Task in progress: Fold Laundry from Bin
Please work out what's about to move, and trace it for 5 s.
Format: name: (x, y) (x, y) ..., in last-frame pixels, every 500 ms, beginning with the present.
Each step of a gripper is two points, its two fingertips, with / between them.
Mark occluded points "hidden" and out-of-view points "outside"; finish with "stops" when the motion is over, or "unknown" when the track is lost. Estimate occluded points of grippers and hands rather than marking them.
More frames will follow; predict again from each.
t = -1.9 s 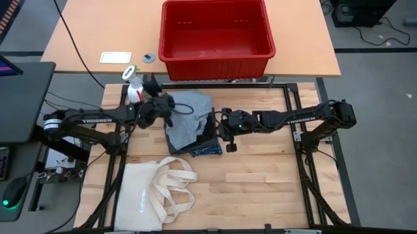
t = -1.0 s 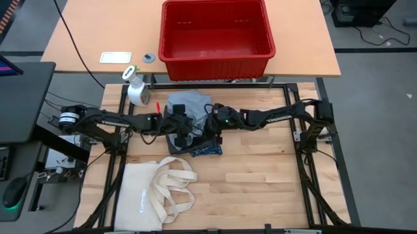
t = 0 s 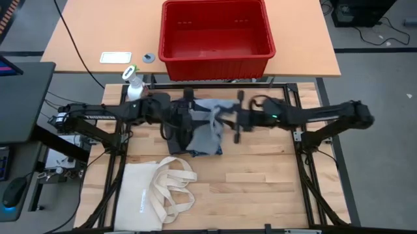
gray-blue t-shirt: (209, 125) (235, 157) stops
stack of folded dark clothes: (192, 128) (191, 127) (187, 127) (182, 126) (167, 129) (158, 131) stops
robot's left gripper: (211, 109)/(211, 119) (233, 125)/(230, 134) (210, 132)/(208, 140) (196, 122)/(196, 129) (171, 131)/(171, 138) (176, 111)/(179, 119) (193, 137)/(194, 146) (197, 146)/(197, 155) (193, 169)/(190, 177) stops
robot's right gripper: (212, 118)/(212, 111) (244, 129)/(245, 123) (241, 140)/(242, 134) (233, 145)/(235, 140) (234, 144)/(236, 139) (232, 142)/(234, 138) (230, 153)/(231, 148) (225, 153)/(227, 149) (226, 162)/(228, 157) (236, 162)/(239, 151) (238, 159)/(241, 146)

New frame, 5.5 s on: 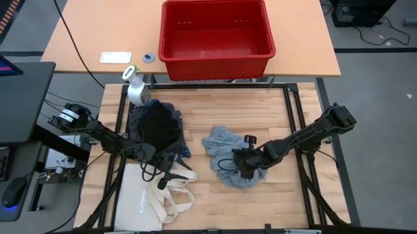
gray-blue t-shirt: (233, 158) (233, 158) (233, 158) (233, 158) (233, 158) (232, 157) (229, 157) (225, 162) (216, 151) (203, 131) (202, 123)
robot's left gripper: (192, 171)/(189, 179) (198, 147)/(198, 155) (209, 139)/(209, 152) (223, 130)/(225, 146) (216, 134)/(218, 151) (220, 133)/(221, 147) (210, 168)/(210, 168) (205, 167)/(205, 167) (212, 103)/(212, 104) (187, 95)/(187, 97) (183, 79)/(184, 80)
robot's right gripper: (238, 157)/(238, 156) (228, 137)/(228, 137) (226, 142)/(226, 142) (224, 142)/(224, 142) (227, 147)/(227, 147) (225, 155)/(225, 155) (235, 180)/(234, 173) (237, 179)/(237, 170) (220, 186)/(219, 176) (213, 133)/(216, 125) (231, 111)/(237, 106)

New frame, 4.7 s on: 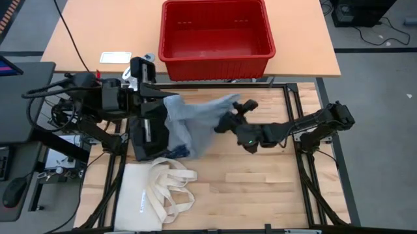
gray-blue t-shirt: (197, 122) (205, 124) (180, 99) (185, 122) (188, 138) (189, 143) (190, 144) (195, 147) (204, 153) stops
robot's left gripper: (179, 95)/(179, 97) (185, 70)/(186, 71) (152, 18)/(153, 19) (192, 69)/(192, 70) (201, 114)/(201, 115) (206, 127)/(205, 127) (216, 128)/(216, 129) (213, 121)/(213, 129) (203, 137)/(200, 150) (201, 142)/(197, 153) (203, 151)/(200, 161)
robot's right gripper: (222, 104)/(228, 98) (232, 121)/(239, 115) (207, 169)/(206, 159) (203, 156)/(205, 148) (211, 148)/(214, 139) (208, 143)/(212, 133) (207, 138)/(210, 128) (212, 148)/(212, 147) (240, 182)/(240, 176) (254, 199)/(257, 193) (242, 184)/(245, 177)

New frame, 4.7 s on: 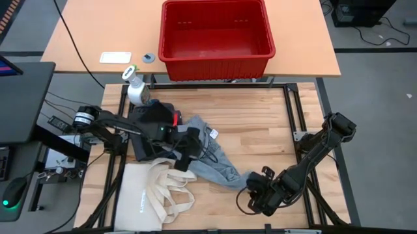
gray-blue t-shirt: (207, 155) (206, 155) (205, 155) (205, 154) (205, 154) (205, 154) (210, 156) (218, 163) (224, 172) (224, 173) (222, 179)
robot's left gripper: (200, 148)/(197, 159) (204, 153)/(201, 162) (218, 163)/(217, 164) (229, 159)/(229, 159) (233, 155)/(233, 156) (232, 155)/(232, 155) (226, 156)/(225, 159) (215, 143)/(213, 152) (215, 126)/(214, 134) (225, 133)/(223, 140) (219, 149)/(215, 154)
robot's right gripper: (249, 194)/(251, 187) (235, 181)/(237, 174) (232, 184)/(234, 177) (228, 178)/(231, 172) (227, 177)/(231, 169) (226, 168)/(229, 160) (240, 181)/(241, 181) (266, 201)/(266, 201) (279, 211)/(280, 211) (273, 207)/(274, 206) (270, 204)/(270, 204)

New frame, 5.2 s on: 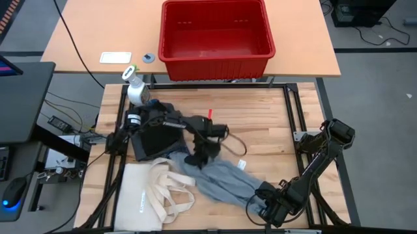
gray-blue t-shirt: (220, 183) (219, 188) (219, 190) (219, 190) (219, 190) (219, 189) (218, 171) (198, 137) (197, 125) (201, 118) (204, 111)
robot's left gripper: (206, 164)/(201, 169) (197, 186)/(191, 190) (215, 174)/(210, 180) (213, 167)/(209, 174) (211, 168)/(206, 175) (206, 171)/(205, 172) (199, 132)/(199, 132) (171, 102)/(171, 102) (151, 75)/(152, 75) (143, 50)/(143, 50) (131, 72)/(132, 73)
robot's right gripper: (270, 204)/(270, 204) (271, 204)/(271, 203) (268, 201)/(268, 200) (268, 197)/(269, 196) (268, 196)/(269, 195) (267, 195)/(268, 195) (253, 168)/(254, 167) (243, 136)/(244, 135) (251, 71)/(252, 71) (281, 36)/(281, 35) (277, 66)/(278, 65)

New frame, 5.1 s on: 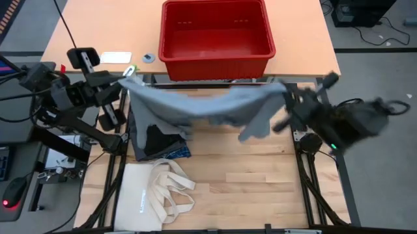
gray-blue t-shirt: (205, 110) (217, 143) (240, 169) (243, 171) (231, 155) (227, 150) (225, 153) (225, 148) (226, 151) (226, 156) (226, 157)
robot's left gripper: (128, 76)/(128, 78) (128, 96)/(128, 98) (123, 113)/(123, 116) (162, 96)/(162, 97) (198, 99)/(198, 100) (201, 88)/(201, 88) (196, 95)/(196, 95) (191, 83)/(192, 85) (183, 78)/(189, 91) (186, 99)/(188, 112) (189, 113)/(190, 125)
robot's right gripper: (276, 78)/(277, 77) (294, 123)/(295, 122) (386, 183)/(386, 181) (330, 135)/(330, 134) (282, 92)/(283, 90) (265, 115)/(265, 114) (257, 120)/(257, 120) (262, 105)/(264, 102) (264, 105)/(272, 99) (262, 112)/(269, 105) (248, 132)/(252, 125)

